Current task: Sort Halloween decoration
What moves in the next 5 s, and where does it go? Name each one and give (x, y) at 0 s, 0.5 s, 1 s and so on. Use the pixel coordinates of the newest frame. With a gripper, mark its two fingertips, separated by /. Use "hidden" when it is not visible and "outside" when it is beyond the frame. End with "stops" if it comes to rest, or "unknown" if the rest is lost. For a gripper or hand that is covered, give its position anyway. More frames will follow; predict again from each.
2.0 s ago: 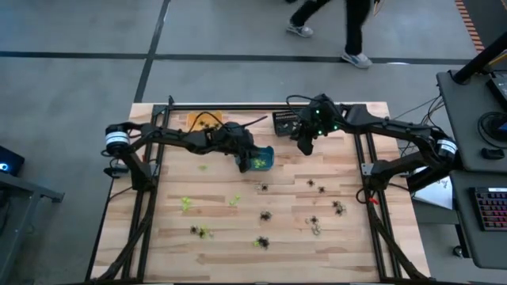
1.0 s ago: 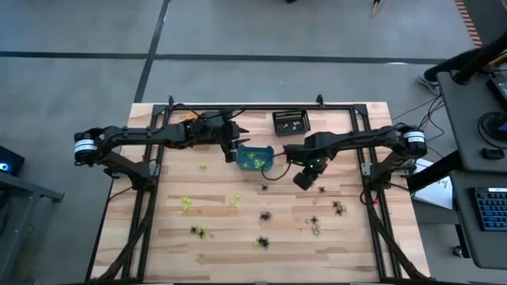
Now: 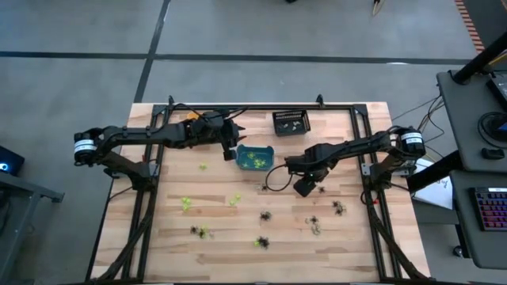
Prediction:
black toy spider: (311, 183) hidden hidden hidden hidden (261, 139) (231, 117) (216, 113) (213, 116) stops
robot's left gripper: (245, 130)/(246, 136) (244, 130)/(245, 136) (244, 130)/(245, 136) (244, 128)/(245, 134) (231, 121)/(233, 127) (214, 119)/(217, 125) (204, 114)/(207, 120) (201, 115)/(204, 121) (203, 116)/(206, 122) stops
robot's right gripper: (310, 185)/(315, 180) (309, 187)/(313, 182) (308, 185)/(309, 183) (307, 181)/(307, 181) (291, 165)/(291, 165) (262, 138)/(262, 138) (229, 114)/(229, 114) (216, 112)/(216, 112) (214, 116)/(215, 115) stops

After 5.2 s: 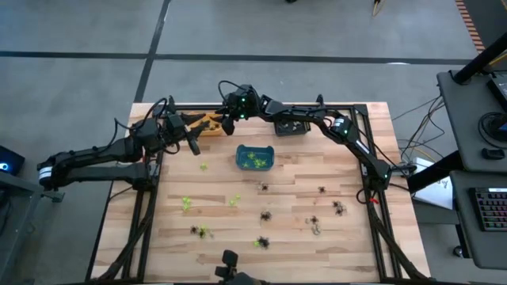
black toy spider: (212, 118) (218, 120) (218, 121) (215, 120) (214, 120) (214, 120) (212, 120) (210, 121) (204, 123) (203, 123) hidden
robot's left gripper: (206, 115)/(210, 120) (206, 115)/(210, 120) (206, 114)/(210, 119) (209, 127)/(212, 132) (208, 124)/(211, 129) (210, 118)/(212, 124) (215, 117)/(217, 122) (216, 118)/(216, 119) (203, 112)/(203, 112) (202, 118)/(203, 120) (203, 113)/(207, 119)
robot's right gripper: (213, 118)/(216, 112) (221, 120)/(225, 114) (218, 121)/(220, 115) (216, 118)/(216, 110) (217, 115)/(218, 107) (217, 119)/(217, 110) (217, 118)/(217, 110) (217, 119)/(217, 110) (218, 112)/(219, 104) (224, 114)/(225, 106) (246, 116)/(246, 108)

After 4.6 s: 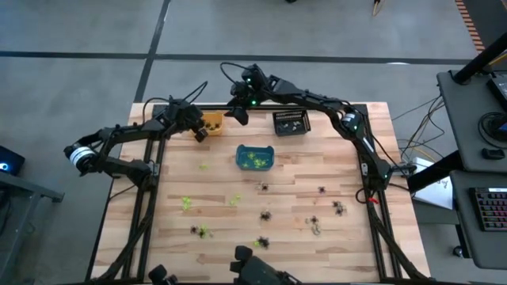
robot's left gripper: (201, 117)/(204, 121) (207, 115)/(210, 120) (214, 114)/(218, 118) (203, 123)/(208, 126) (202, 155)/(205, 160) (197, 161)/(202, 165) (200, 159)/(205, 163) (199, 161)/(203, 166) (201, 163)/(202, 164) (204, 160)/(204, 160) (215, 153)/(215, 153)
robot's right gripper: (226, 114)/(228, 106) (251, 115)/(250, 106) (252, 96)/(253, 88) (249, 108)/(250, 100) (262, 143)/(263, 135) (285, 169)/(284, 160) (284, 172)/(284, 163) (281, 170)/(280, 161) (280, 170)/(279, 161) stops

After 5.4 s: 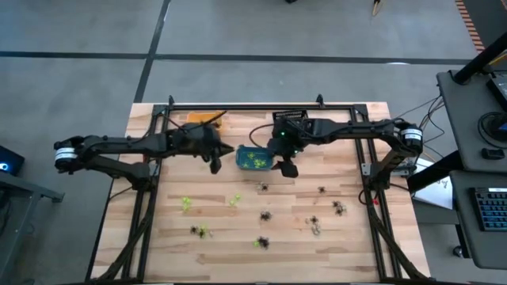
green toy spider: (234, 150) (250, 154) (253, 154) (254, 158) (254, 164) stops
robot's left gripper: (234, 149)/(234, 149) (247, 152)/(247, 152) (252, 152)/(252, 152) (251, 149)/(252, 151) (253, 145)/(255, 150) (256, 153)/(257, 159) (254, 150)/(254, 156) (253, 148)/(254, 155) (253, 148)/(254, 155) (253, 148)/(253, 155) (246, 147)/(246, 154)
robot's right gripper: (271, 169)/(269, 159) (267, 165)/(265, 155) (269, 167)/(268, 158) (266, 161)/(265, 151) (270, 154)/(271, 146) (296, 185)/(301, 179) (319, 194)/(326, 187) (317, 194)/(325, 188) (319, 193)/(322, 190) (316, 191)/(316, 191) (301, 180)/(301, 179)

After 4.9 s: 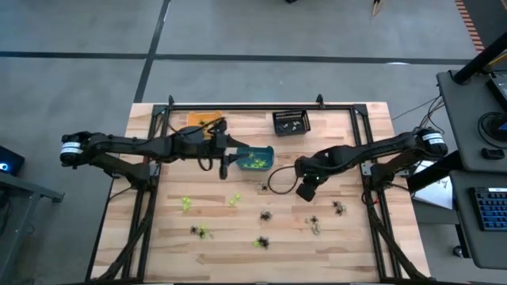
black toy spider: hidden (284, 167) (266, 158) (237, 131) (214, 117) (209, 122) (211, 127) stops
robot's left gripper: (249, 147)/(249, 154) (237, 153)/(236, 160) (233, 146)/(233, 153) (223, 140)/(224, 147) (222, 143)/(223, 150) (215, 142)/(217, 149) (211, 139)/(213, 145) (205, 158)/(208, 161) (195, 192)/(199, 194) (189, 202)/(193, 204) (188, 200)/(191, 202)
robot's right gripper: (306, 184)/(306, 183) (285, 168)/(285, 168) (265, 158)/(265, 158) (239, 128)/(239, 128) (213, 114)/(213, 114) (212, 109)/(212, 109) (214, 117)/(215, 114) (243, 125)/(244, 121) (250, 136)/(250, 133) (255, 143)/(256, 140) (254, 142)/(255, 139)

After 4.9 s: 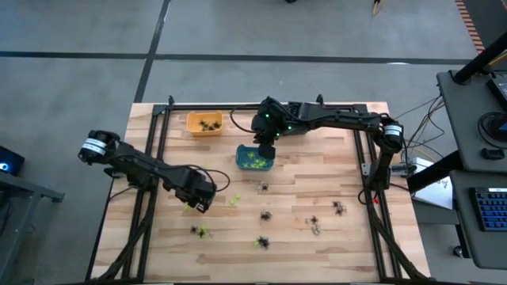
robot's left gripper: (188, 200)/(191, 202) (188, 199)/(191, 201) (198, 199)/(198, 199) (205, 193)/(205, 193) (198, 199)/(198, 199) (191, 197)/(192, 199) (186, 187)/(188, 193) (188, 188)/(190, 194) (188, 190)/(189, 191) (194, 190)/(194, 190) (224, 170)/(224, 170)
robot's right gripper: (254, 142)/(255, 139) (254, 143)/(254, 140) (262, 149)/(262, 146) (276, 152)/(276, 149) (287, 152)/(287, 149) (287, 155)/(288, 152) stops

